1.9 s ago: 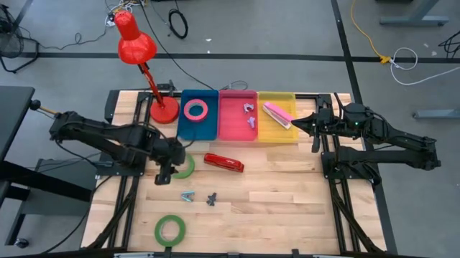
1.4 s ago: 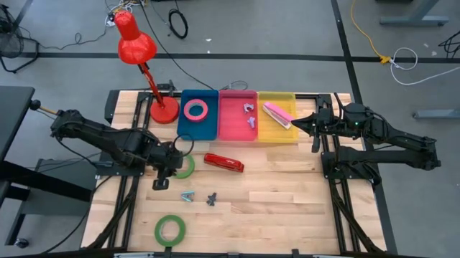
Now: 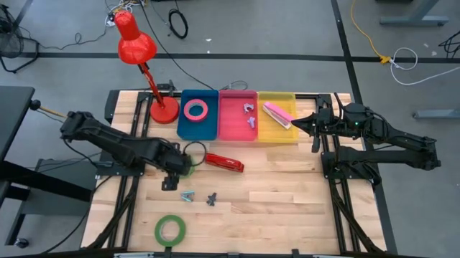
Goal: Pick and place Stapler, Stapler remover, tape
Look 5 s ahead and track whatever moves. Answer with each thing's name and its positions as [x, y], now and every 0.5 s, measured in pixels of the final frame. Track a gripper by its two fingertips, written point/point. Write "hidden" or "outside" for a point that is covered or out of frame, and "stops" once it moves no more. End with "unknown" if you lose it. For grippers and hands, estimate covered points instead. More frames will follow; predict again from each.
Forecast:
green tape roll: [181, 166] [181, 166] [181, 166] [181, 166] [181, 166] [181, 166] [181, 166] [181, 166] [187, 157] [196, 143] [198, 124]
robot's left gripper: [180, 165]/[179, 179] [182, 166]/[181, 180] [180, 167]/[179, 181] [180, 169]/[179, 181] [180, 173]/[179, 180] [180, 174]/[180, 179] [180, 174]/[179, 180] [180, 176]/[180, 180] [186, 171]/[185, 175] [196, 154]/[195, 159] [200, 131]/[200, 136]

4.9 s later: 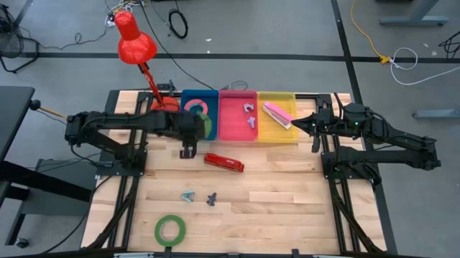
green tape roll: [198, 127] [199, 114] [200, 113] [201, 119] [201, 121] stops
robot's left gripper: [198, 135]/[198, 140] [201, 118]/[201, 123] [202, 121]/[203, 125] [204, 127]/[204, 131] [204, 127]/[205, 132] [201, 123]/[202, 133] [199, 119]/[200, 130] [200, 129]/[199, 141] [199, 152]/[195, 164] [192, 178]/[185, 191] [184, 191]/[177, 205]

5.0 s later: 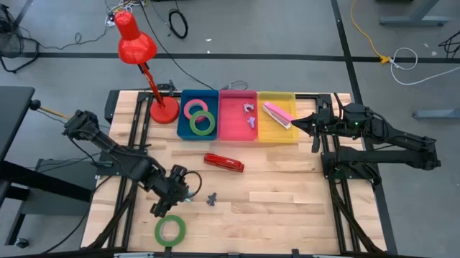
green tape roll: [170, 230] [170, 230] [170, 230] [170, 230] [170, 230] [170, 230] [170, 230] [170, 230] [170, 230] [171, 229] [178, 202]
robot's left gripper: [184, 191]/[177, 205] [182, 200]/[176, 214] [180, 204]/[174, 219] [179, 210]/[172, 225] [176, 214]/[170, 227] [175, 214]/[170, 228] [176, 213]/[171, 227] [175, 216]/[171, 225] [175, 217]/[173, 223] [177, 214]/[175, 219] [183, 190]/[182, 195]

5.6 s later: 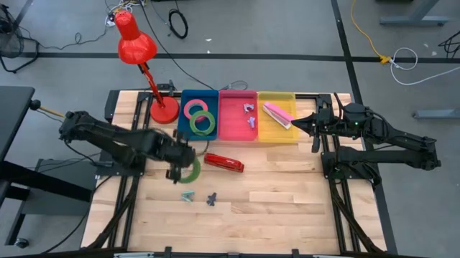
green tape roll: [186, 169] [194, 141] [201, 117] [201, 105] stops
robot's left gripper: [190, 154]/[189, 159] [197, 126]/[197, 131] [195, 103]/[196, 107] [200, 90]/[202, 94] [199, 93]/[200, 97] [196, 91]/[199, 98] [201, 93]/[204, 102] [212, 107]/[214, 117] [219, 131]/[218, 141] [218, 152]/[215, 163] [209, 170]/[205, 182]

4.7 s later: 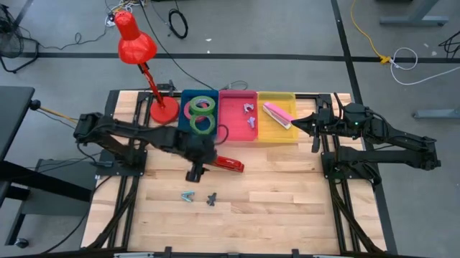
robot's left gripper: [213, 159]/[209, 171] [204, 174]/[201, 185] [195, 185]/[192, 196] [186, 194]/[184, 206] [184, 195]/[182, 206] [183, 190]/[182, 203] [184, 188]/[182, 205] [183, 189]/[181, 206] [185, 186]/[183, 202] [188, 188]/[186, 203] [192, 191]/[190, 203]

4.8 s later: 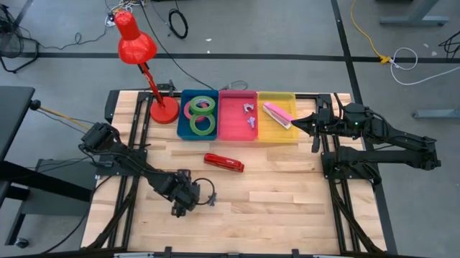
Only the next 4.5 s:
robot's left gripper: [190, 188]/[188, 203] [192, 193]/[190, 202] [191, 194]/[190, 202] [195, 194]/[193, 202] [211, 179]/[209, 187] [226, 145]/[225, 154] [226, 121]/[226, 128] [231, 103]/[233, 111] [232, 106]/[234, 112] [233, 114]/[235, 121]

